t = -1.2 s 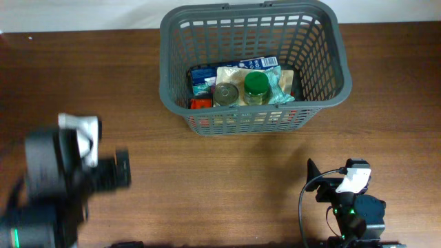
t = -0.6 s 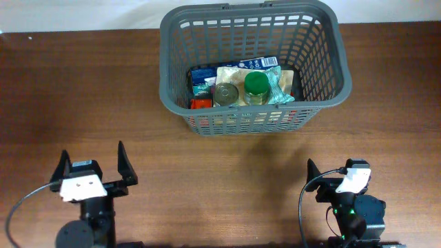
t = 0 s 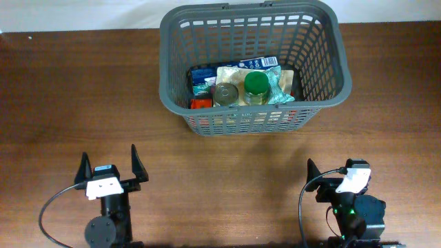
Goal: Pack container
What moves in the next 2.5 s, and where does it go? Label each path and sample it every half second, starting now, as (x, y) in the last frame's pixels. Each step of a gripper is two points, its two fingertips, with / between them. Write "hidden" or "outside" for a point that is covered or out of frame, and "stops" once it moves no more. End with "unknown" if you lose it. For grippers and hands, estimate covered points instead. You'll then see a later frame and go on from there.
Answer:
robot's left gripper: (90, 153)/(131, 145) (100, 158)/(138, 151) stops

